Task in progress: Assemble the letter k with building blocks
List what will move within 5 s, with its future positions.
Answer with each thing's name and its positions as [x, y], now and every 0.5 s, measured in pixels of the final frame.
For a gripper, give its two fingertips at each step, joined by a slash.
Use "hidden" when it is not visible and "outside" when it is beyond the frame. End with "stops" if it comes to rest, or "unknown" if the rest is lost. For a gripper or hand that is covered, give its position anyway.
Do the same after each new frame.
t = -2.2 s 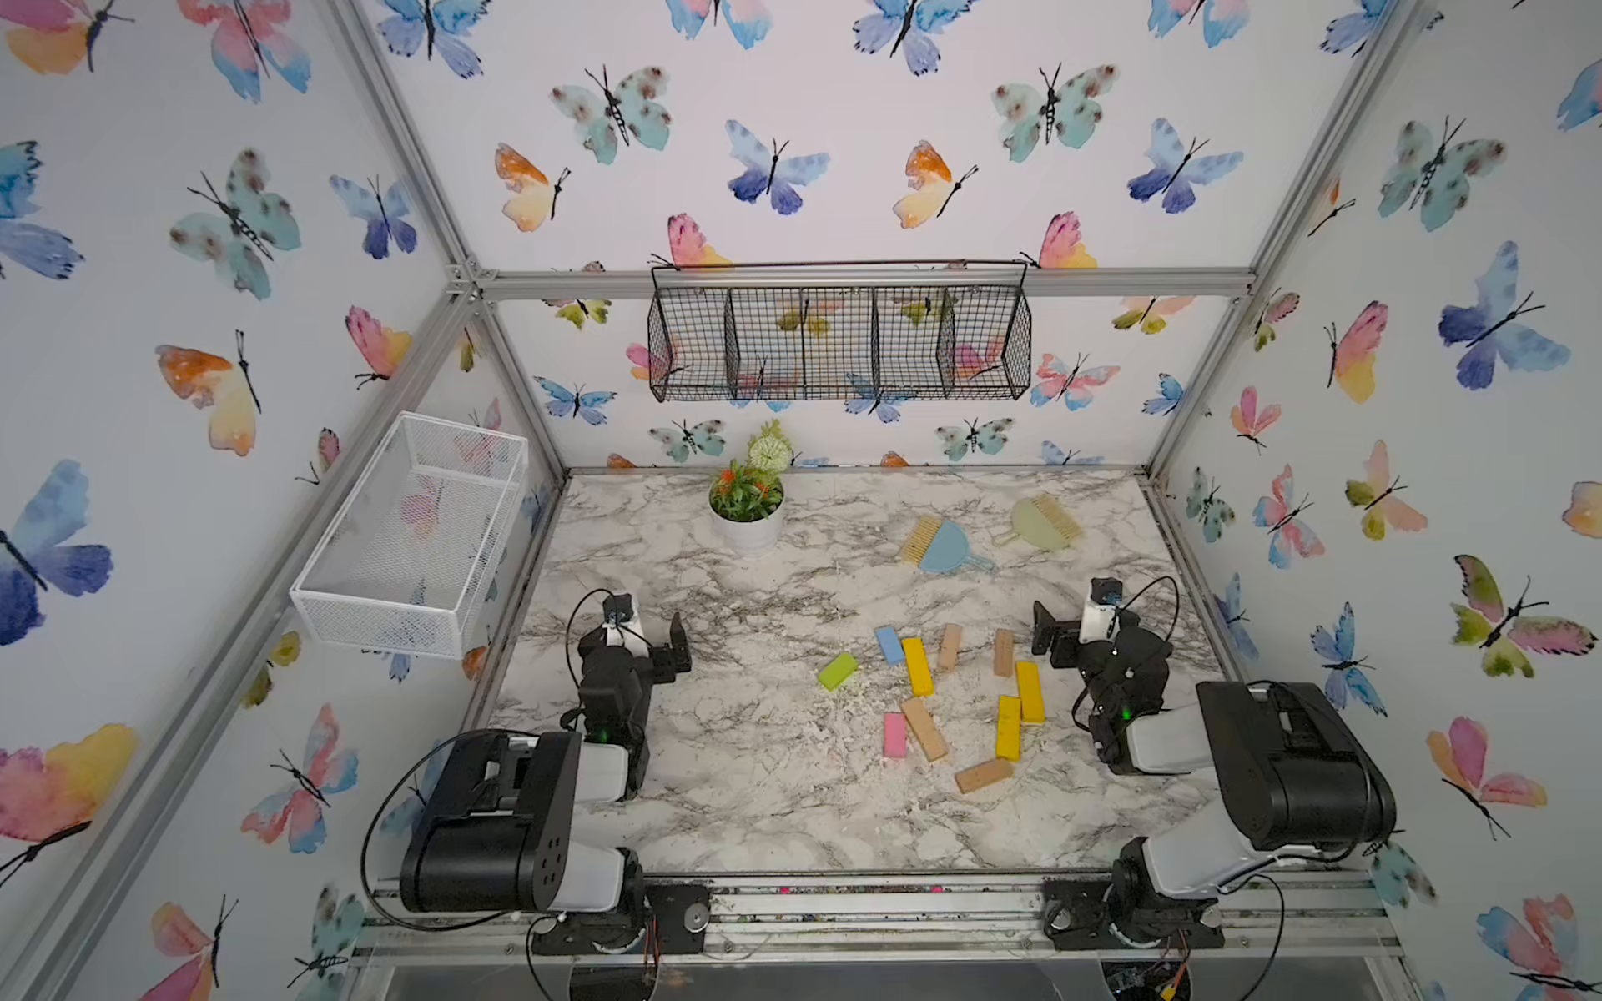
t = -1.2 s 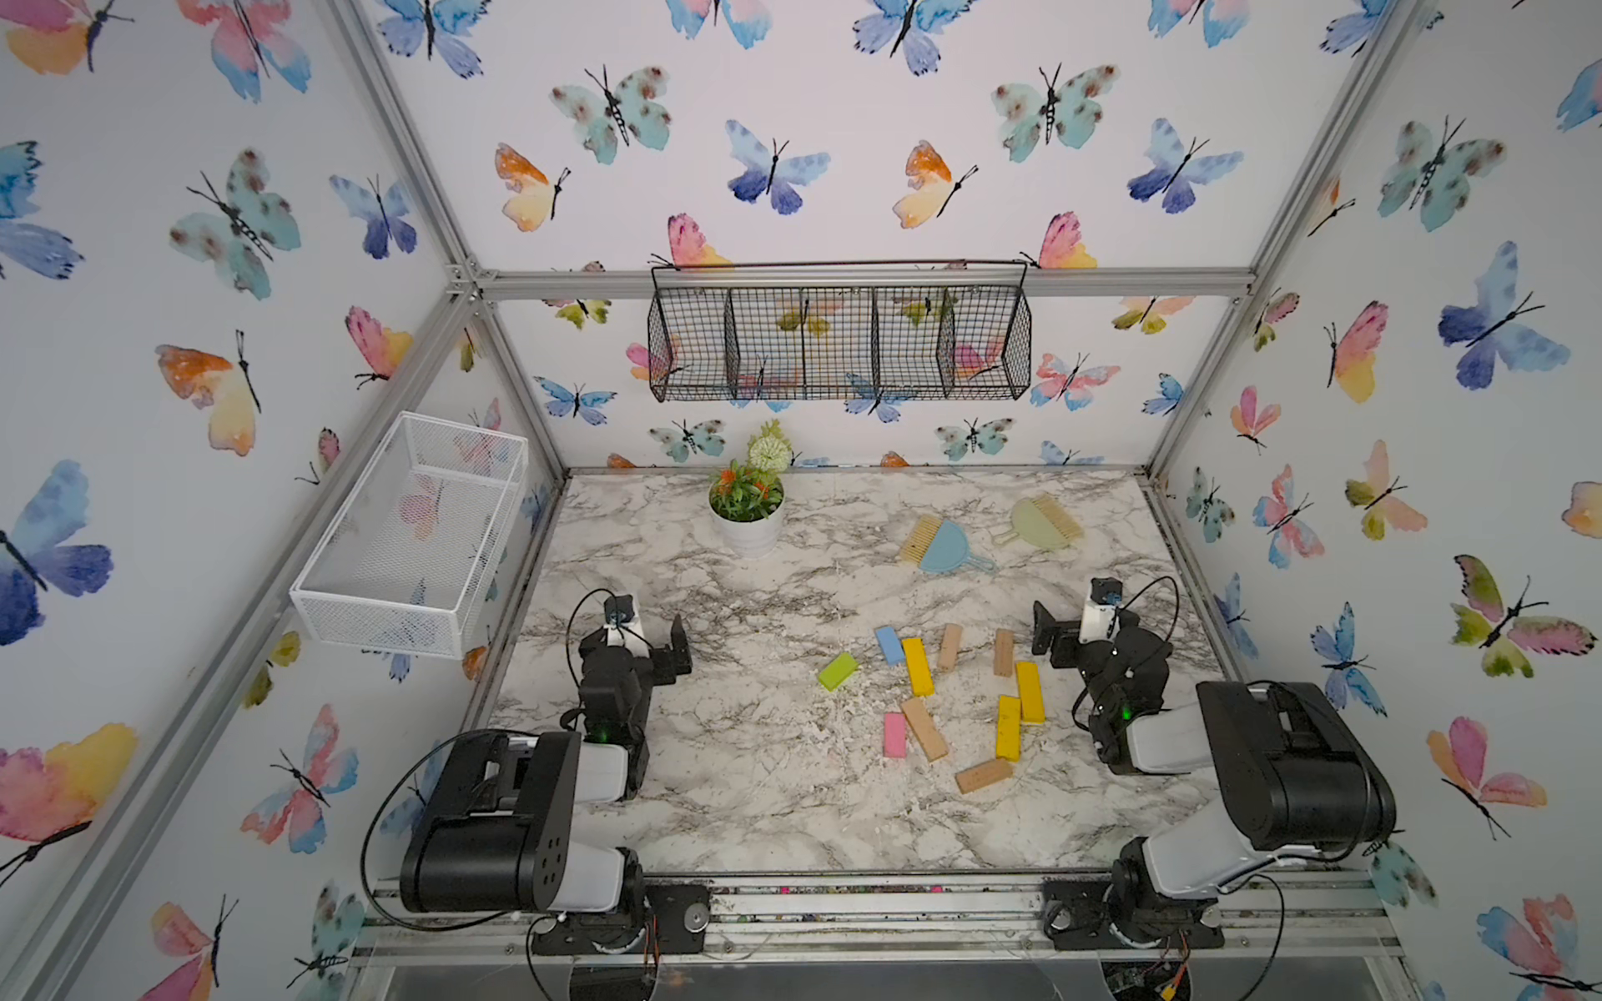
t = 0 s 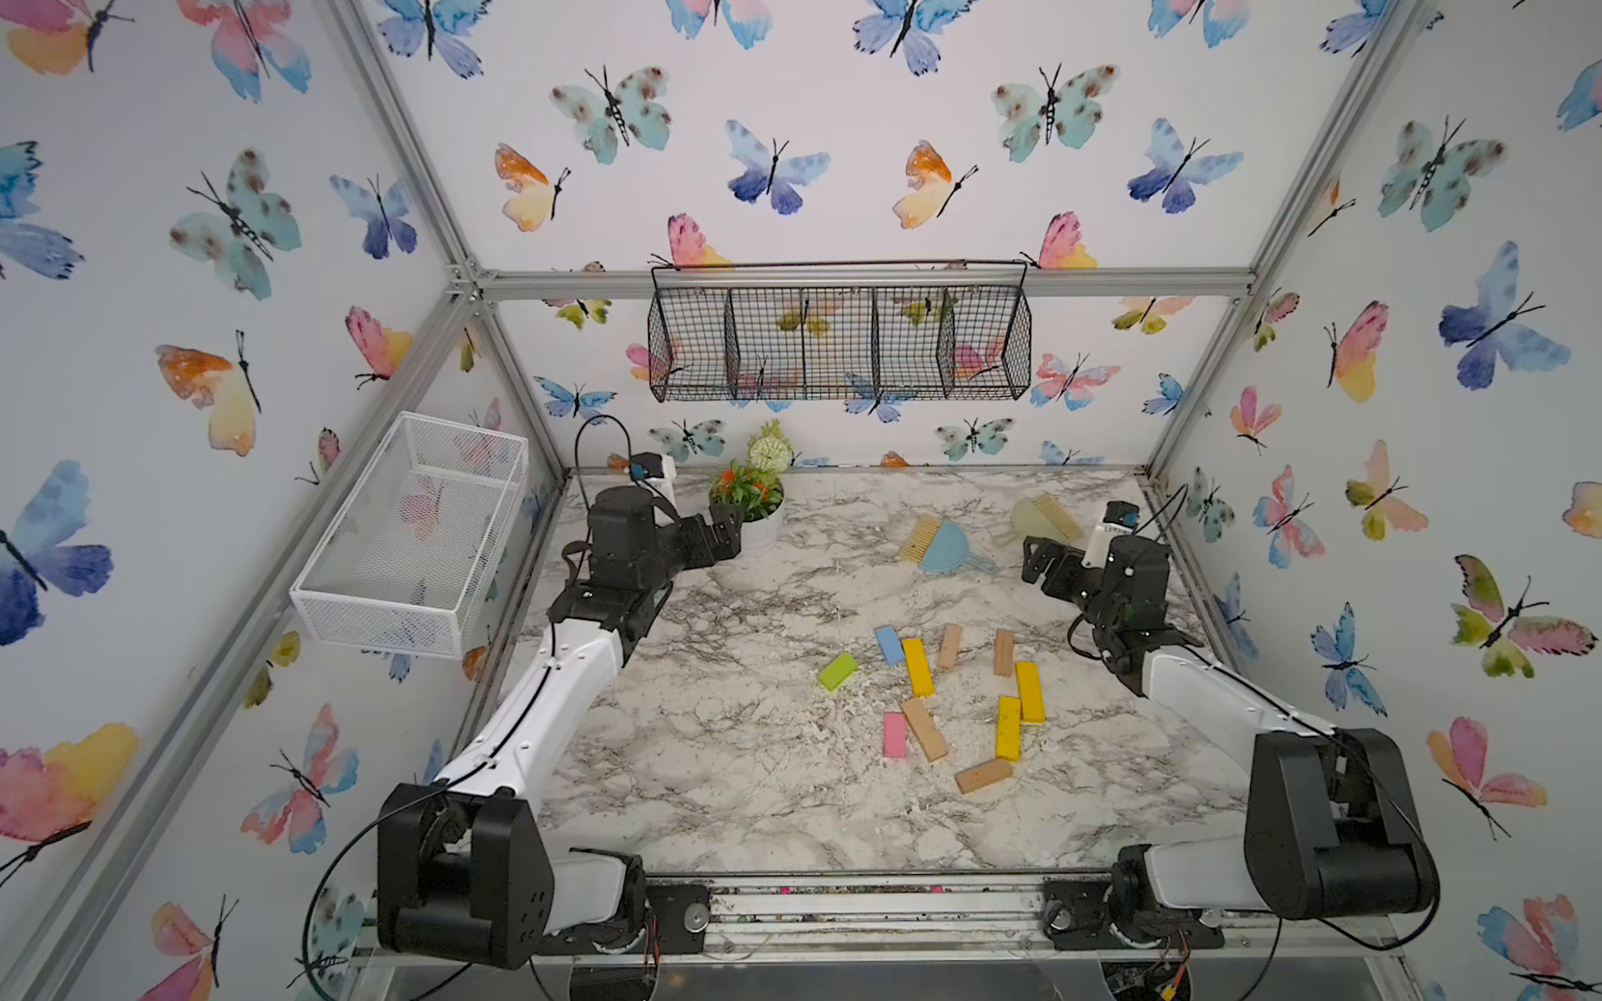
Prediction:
green block: [836, 671] [836, 671] [836, 671] hidden hidden hidden [837, 669] [819, 654] [783, 627] stops
left gripper: [683, 500]/[733, 506] [749, 565]/[797, 580] [804, 636]/[846, 658] [809, 646]/[847, 672] [813, 656]/[849, 686] [821, 658]/[847, 682] [829, 659]/[847, 677] [809, 646]/[830, 660] [768, 626]/[795, 630] stops
right gripper: [1026, 538]/[1079, 546] [996, 563]/[1046, 569] [974, 593]/[1021, 596] stops

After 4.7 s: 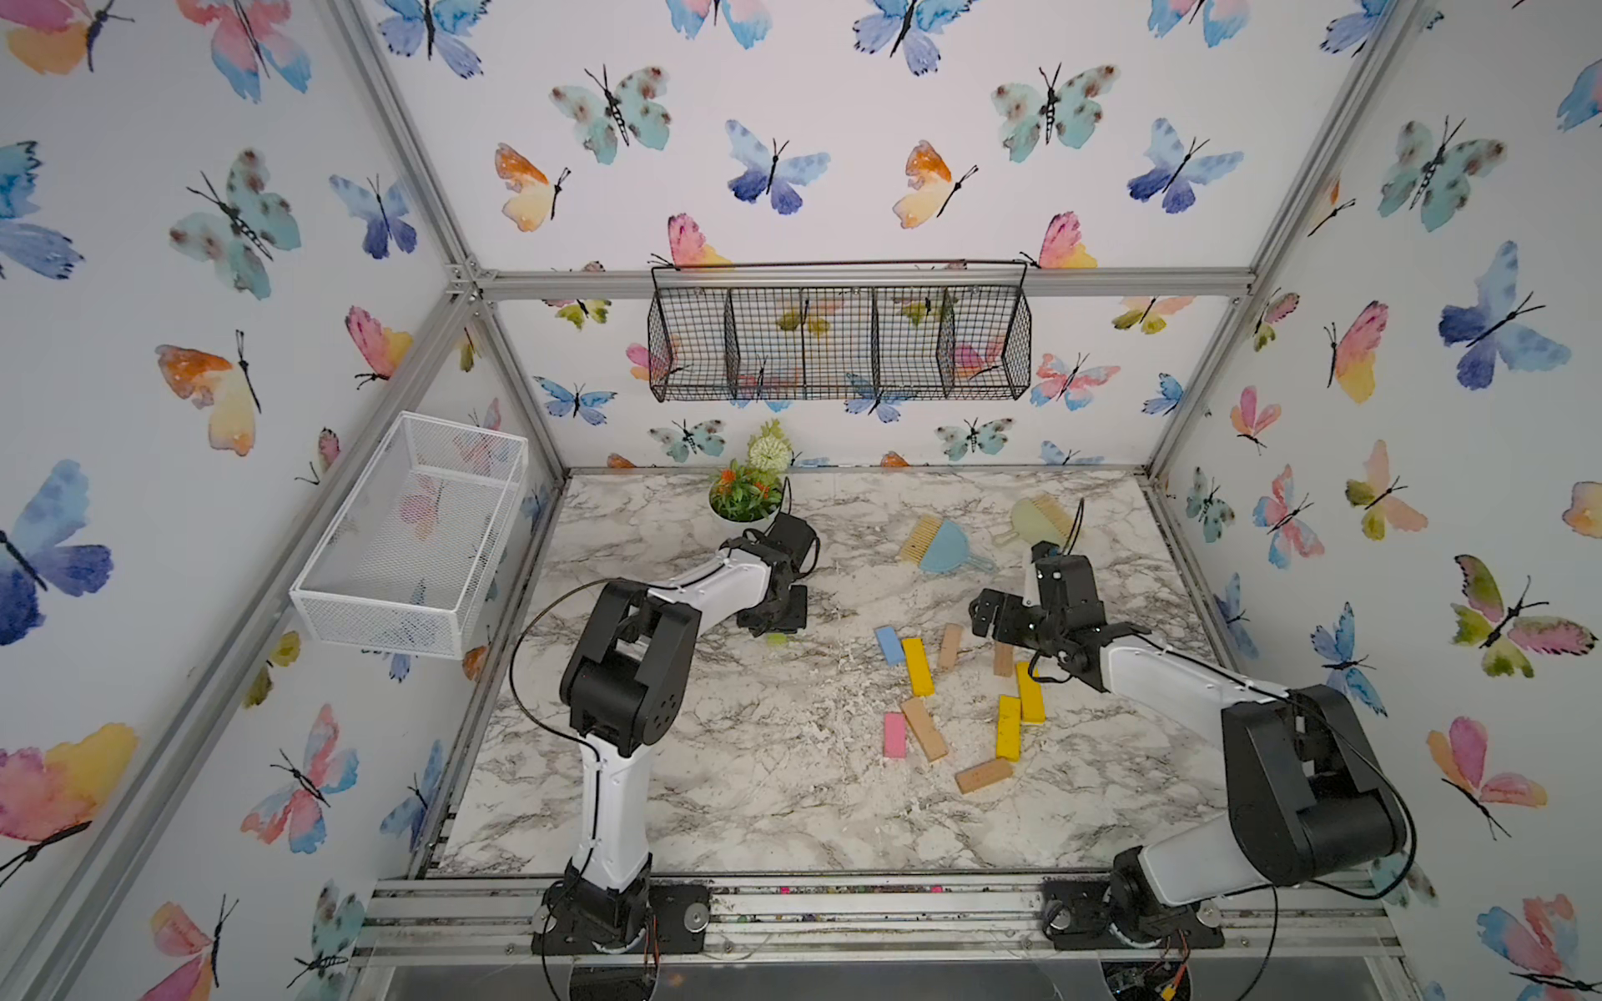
left gripper: [766, 623]/[793, 626] [768, 626]/[796, 628] [763, 622]/[804, 624] [761, 602]/[820, 602] [725, 552]/[782, 550] [702, 547]/[757, 542] [692, 544]/[745, 537] [691, 543]/[743, 536] [671, 537]/[723, 528] [638, 533]/[688, 518] [618, 538]/[666, 523]
right gripper: [971, 603]/[1019, 603] [971, 603]/[1019, 603] [967, 598]/[1015, 598] [956, 586]/[1006, 588] [898, 629]/[948, 618] [880, 645]/[924, 630] [877, 656]/[915, 641] [880, 654]/[908, 645] [867, 651]/[894, 646] [809, 646]/[836, 646] [784, 656]/[811, 656]

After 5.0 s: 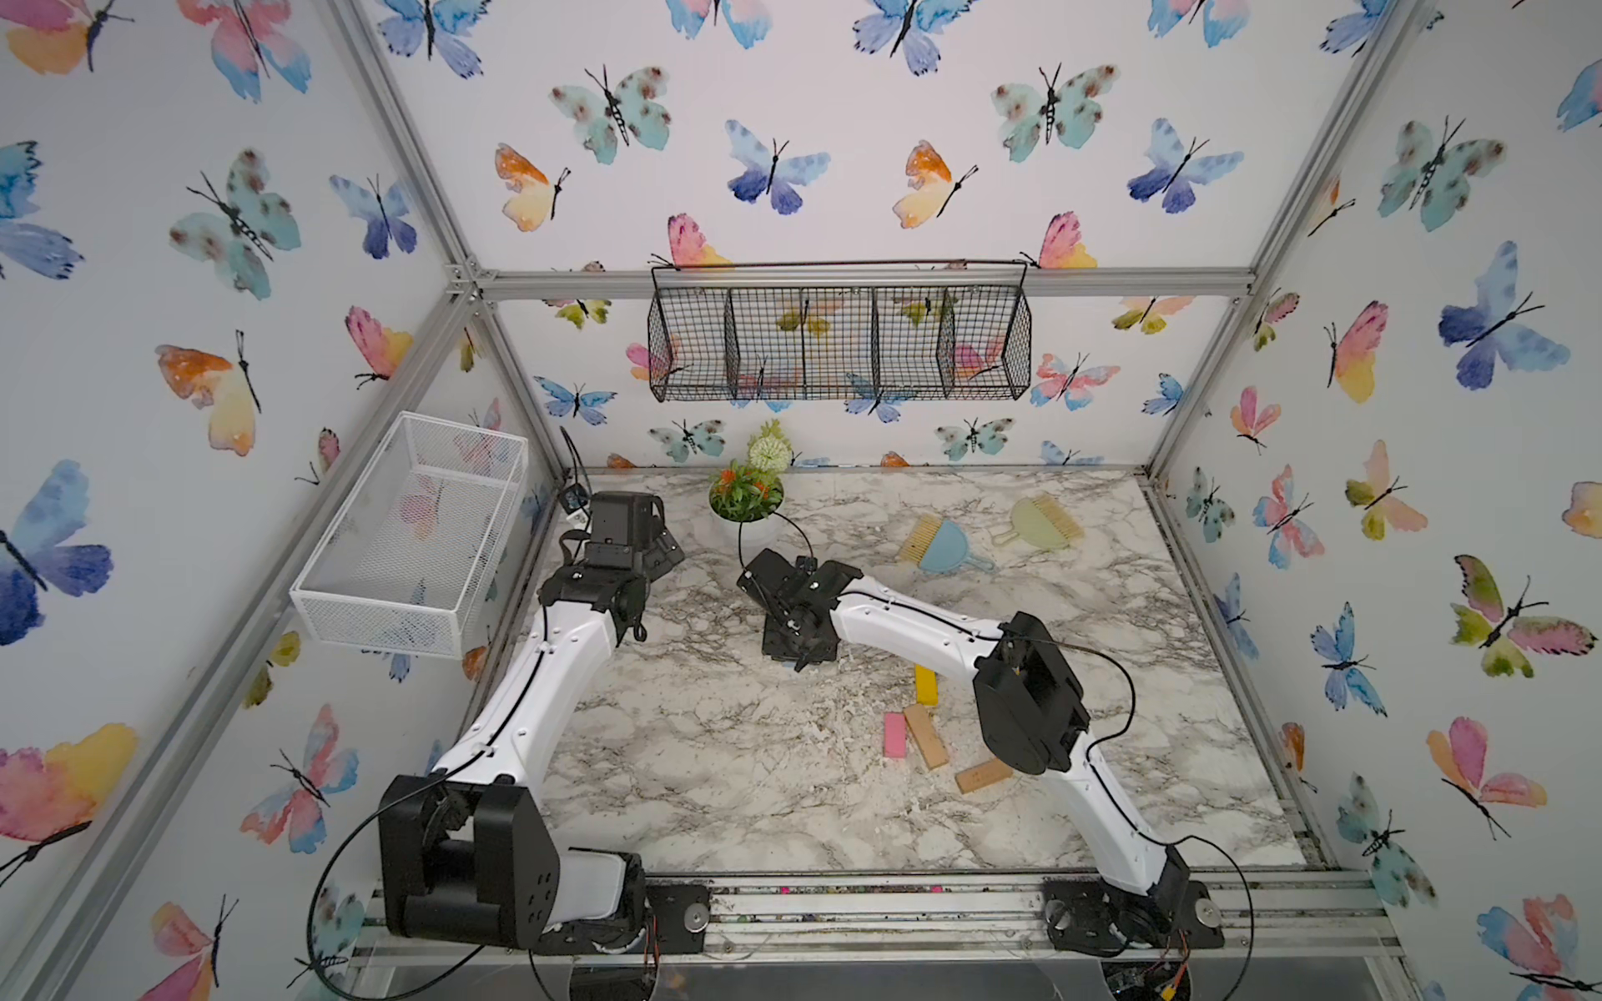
left gripper: [618, 538]/[666, 523] [616, 538]/[663, 523] [616, 538]/[663, 523] [616, 538]/[663, 523] [616, 538]/[663, 523] [616, 538]/[663, 523] [678, 576]/[731, 568] [740, 613]/[799, 612] [813, 680]/[875, 683] [850, 728]/[912, 733] [859, 735]/[914, 742]
right gripper: [784, 656]/[811, 656] [768, 663]/[796, 663] [767, 663]/[794, 663] [766, 663]/[793, 663] [765, 663]/[795, 663] [761, 663]/[804, 663] [828, 634]/[874, 639] [895, 604]/[944, 614] [949, 594]/[999, 609] [957, 608]/[1007, 623] [980, 619]/[1030, 634]

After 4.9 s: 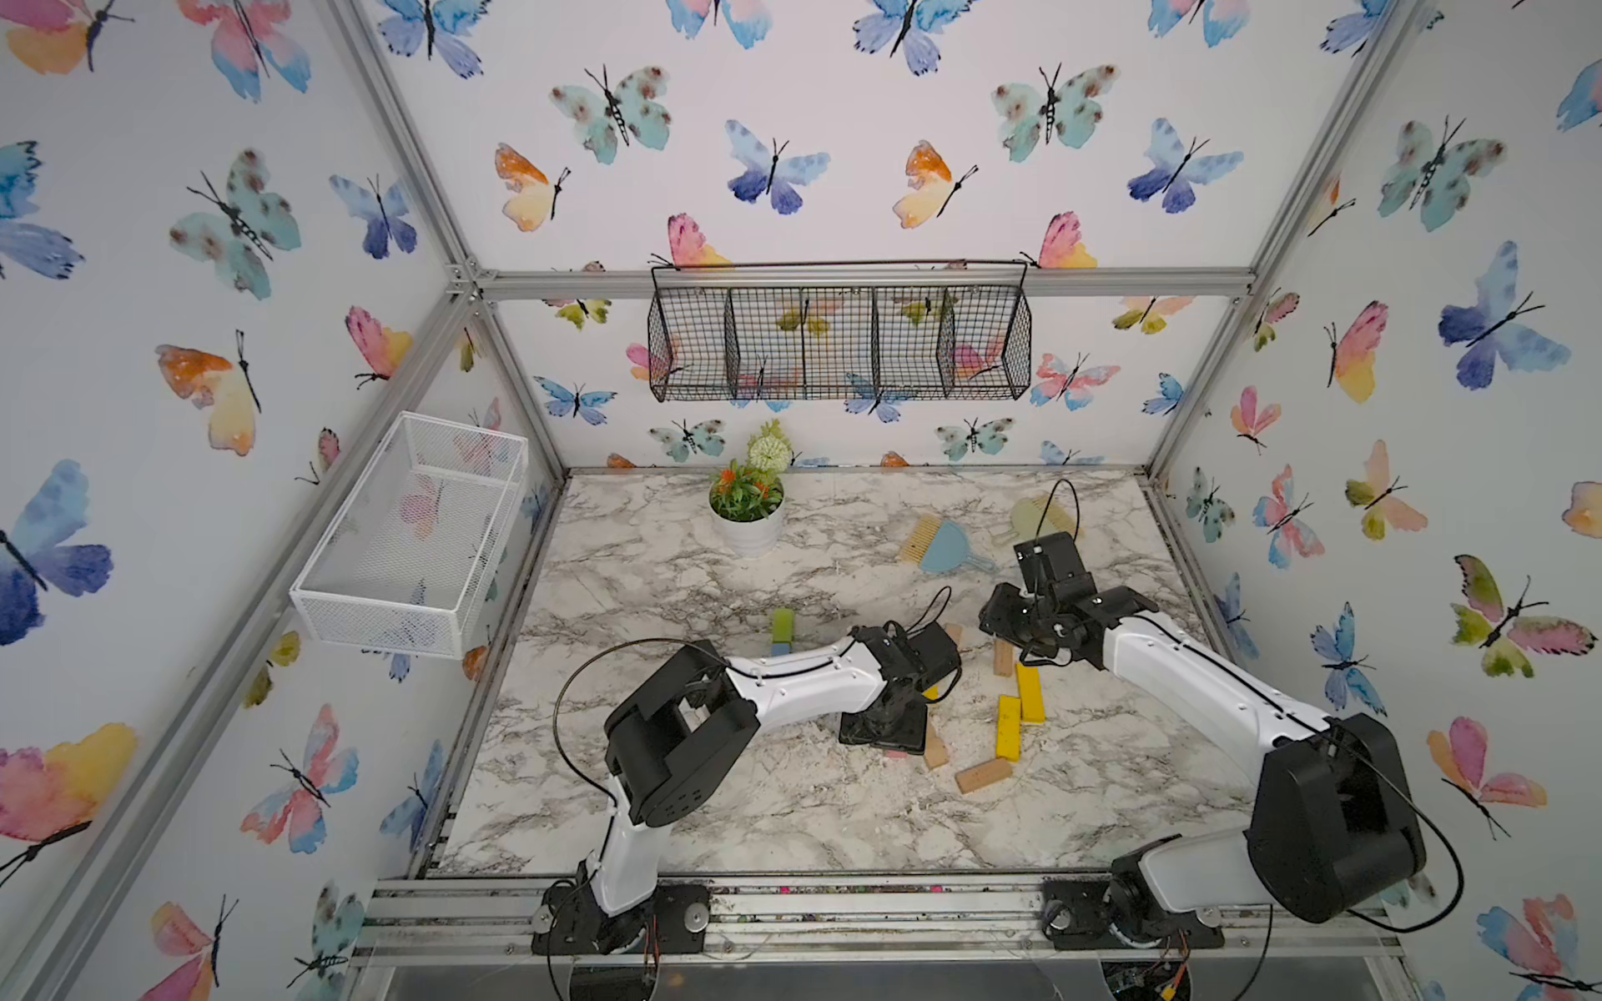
pink block: [894, 733] [891, 733] [886, 733] [889, 733] [824, 702] [779, 702] stops
left gripper: [856, 736]/[916, 743] [869, 733]/[906, 738] [874, 731]/[901, 736] [876, 731]/[904, 736] [811, 699]/[841, 702] [764, 699]/[796, 702] stops

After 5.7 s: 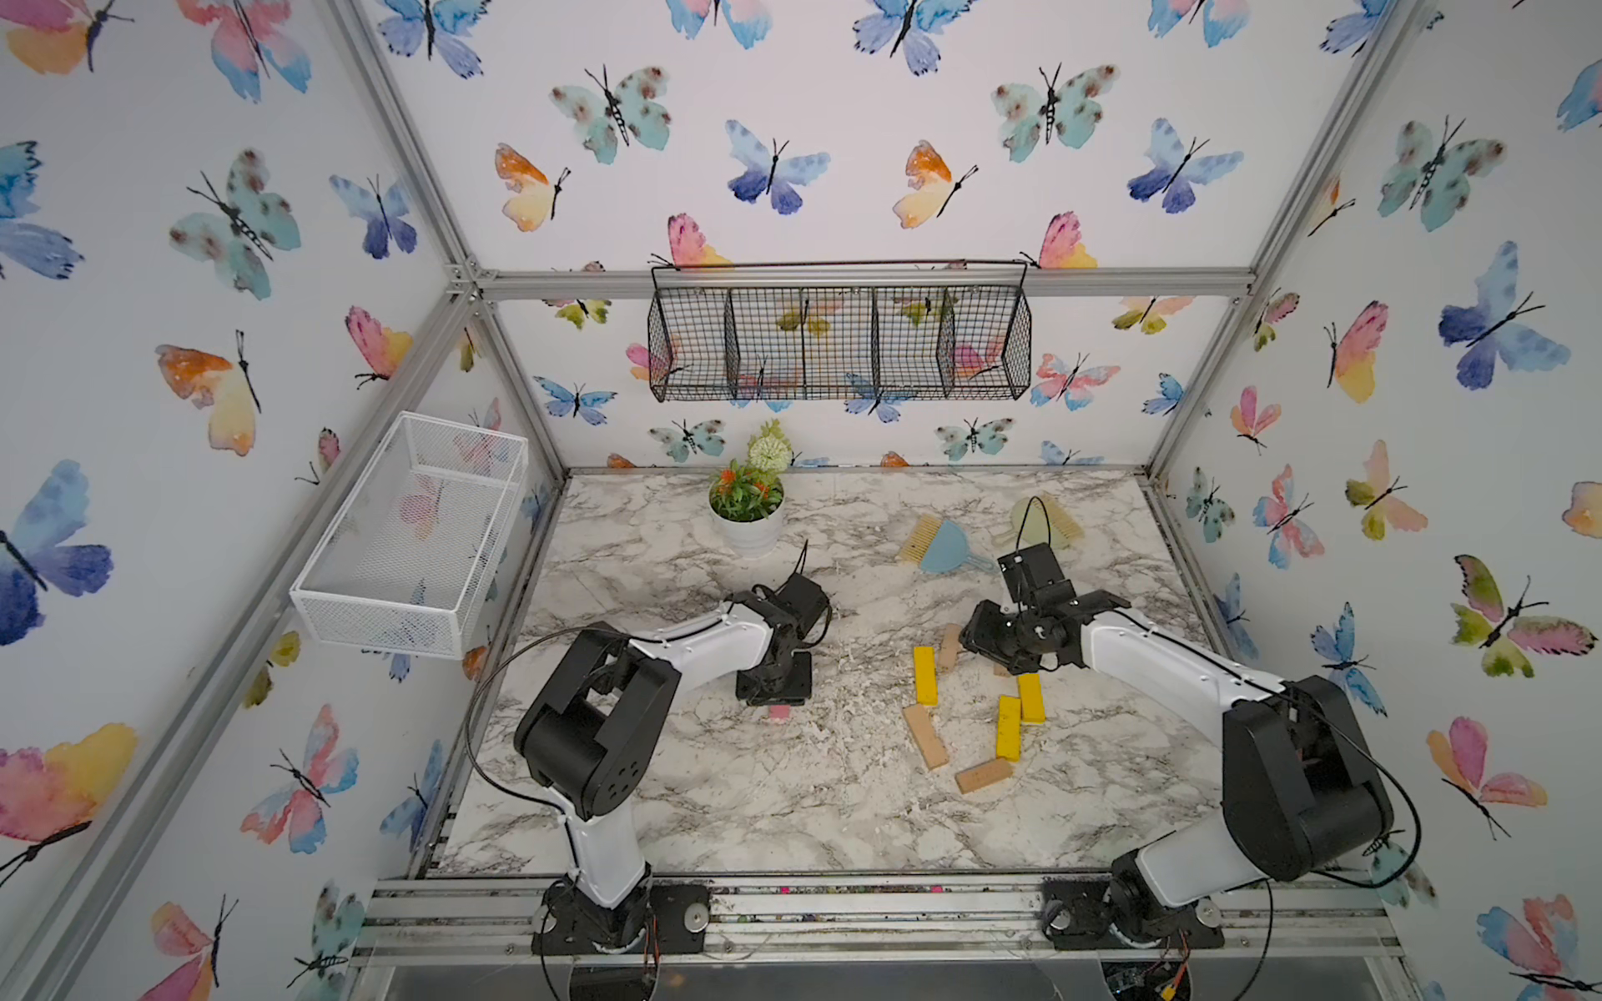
long yellow block: [924, 676] [924, 676] [924, 676] [924, 676] [924, 676] [924, 676] [924, 676] [922, 677] [921, 678] [919, 674] [884, 649]
left gripper: [764, 696]/[793, 698] [756, 686]/[805, 688] [756, 657]/[818, 659] [782, 649]/[843, 655] [869, 672]/[919, 691] [891, 675]/[937, 694] [896, 673]/[938, 691] [905, 671]/[935, 687] [909, 670]/[934, 685] [906, 666]/[932, 681] [871, 642]/[897, 659]
right gripper: [961, 636]/[1011, 651] [959, 636]/[1009, 650] [953, 636]/[1003, 648] [949, 638]/[1000, 648] [1010, 629]/[1056, 646] stops

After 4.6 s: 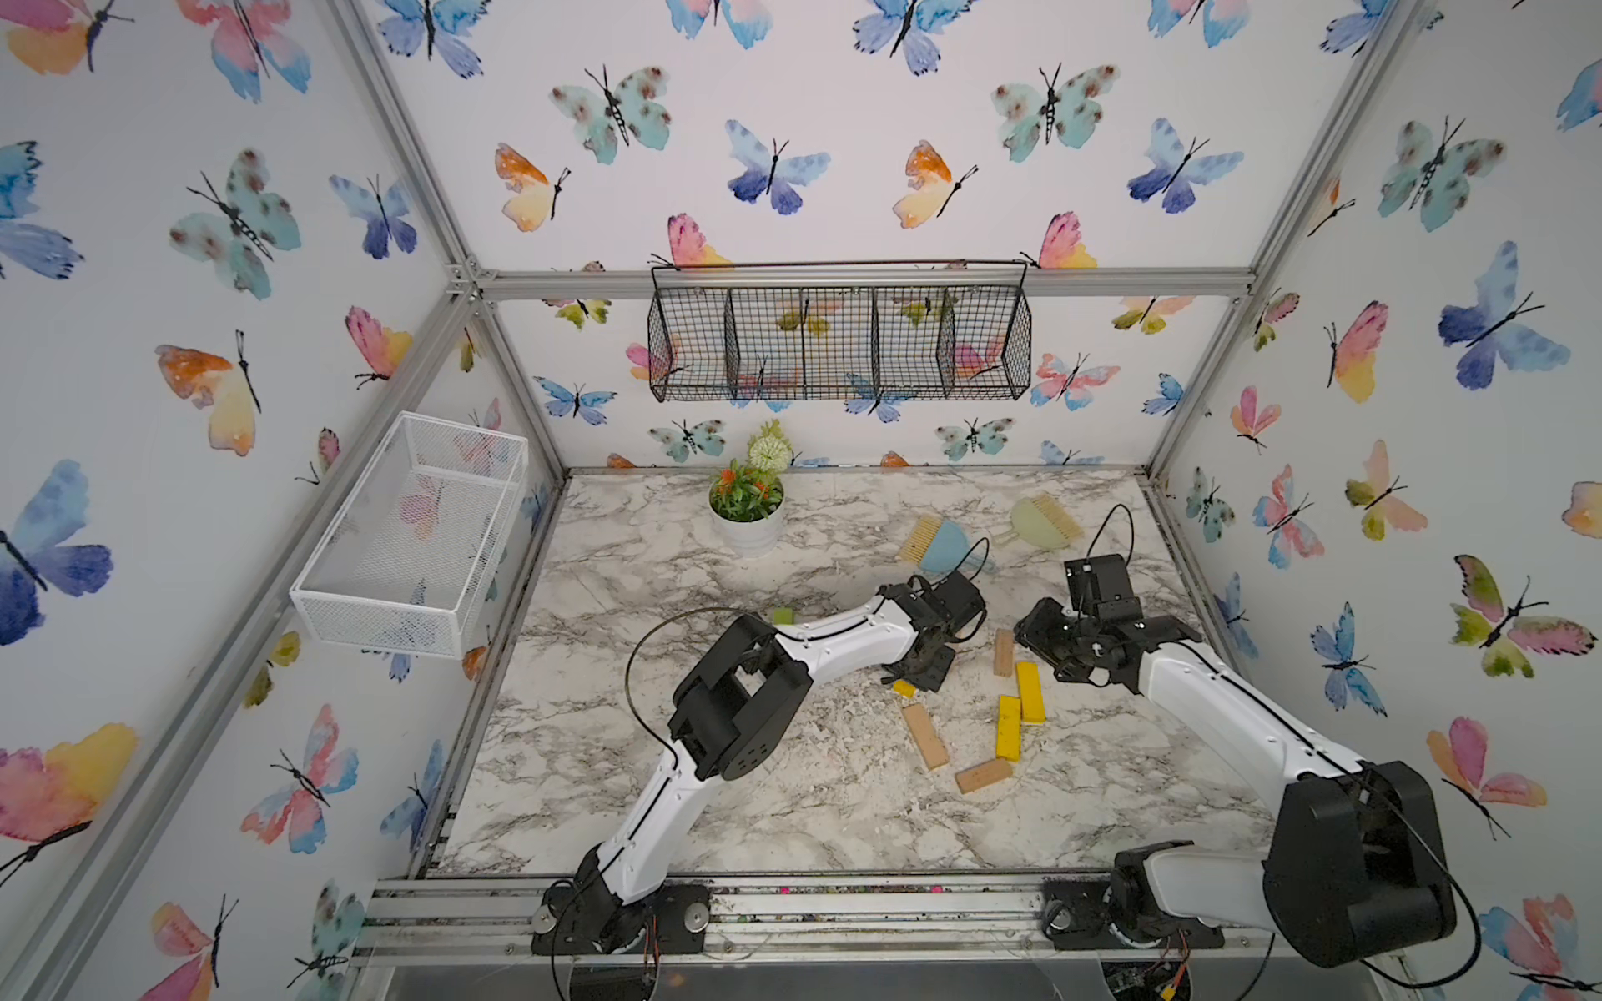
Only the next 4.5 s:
long yellow block: [919, 673] [879, 646] [844, 625] [825, 622] [821, 630] stops
left gripper: [906, 666]/[931, 681] [866, 638]/[891, 656] [832, 617]/[856, 635] [815, 615]/[835, 632] [810, 622]/[831, 640] [808, 626]/[828, 646] [806, 626]/[826, 646] [806, 626]/[826, 646] [802, 623]/[831, 647] [813, 589]/[853, 615]

